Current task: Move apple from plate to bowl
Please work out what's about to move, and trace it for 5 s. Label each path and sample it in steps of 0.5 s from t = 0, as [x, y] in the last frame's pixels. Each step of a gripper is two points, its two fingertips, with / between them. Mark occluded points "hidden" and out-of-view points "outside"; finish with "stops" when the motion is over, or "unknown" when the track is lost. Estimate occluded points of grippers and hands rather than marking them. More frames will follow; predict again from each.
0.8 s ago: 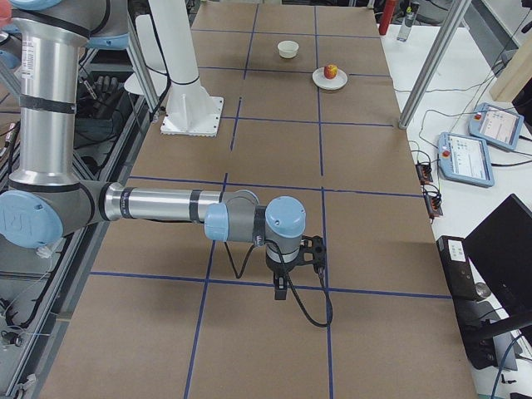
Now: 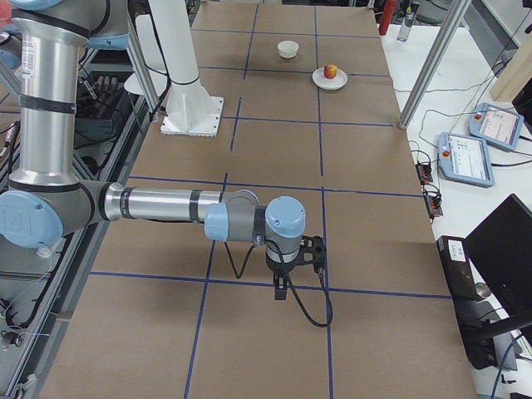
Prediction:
red-yellow apple: [330, 72] [330, 72] [330, 72] [330, 72] [330, 72] [330, 72] [331, 69] [333, 65] [335, 60] [319, 46] [302, 31]
right gripper: outside outside outside [324, 43]/[324, 38] [327, 55]/[327, 50] [330, 68]/[330, 63] [332, 71]/[332, 66] [334, 67]/[333, 62] [335, 64]/[334, 58] [318, 50]/[318, 44] [299, 36]/[299, 30]

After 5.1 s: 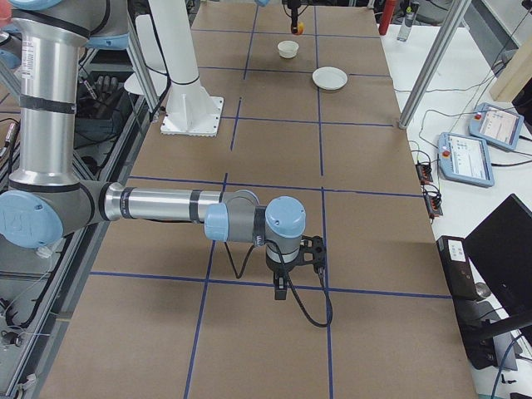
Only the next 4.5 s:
red-yellow apple: [297, 27] [294, 37] [291, 42] [288, 47] stops
right gripper: [294, 32]/[294, 26] [292, 41]/[292, 35] [290, 45]/[290, 40] [288, 49]/[288, 44] [288, 45]/[288, 39] [288, 41]/[288, 35] outside outside outside outside

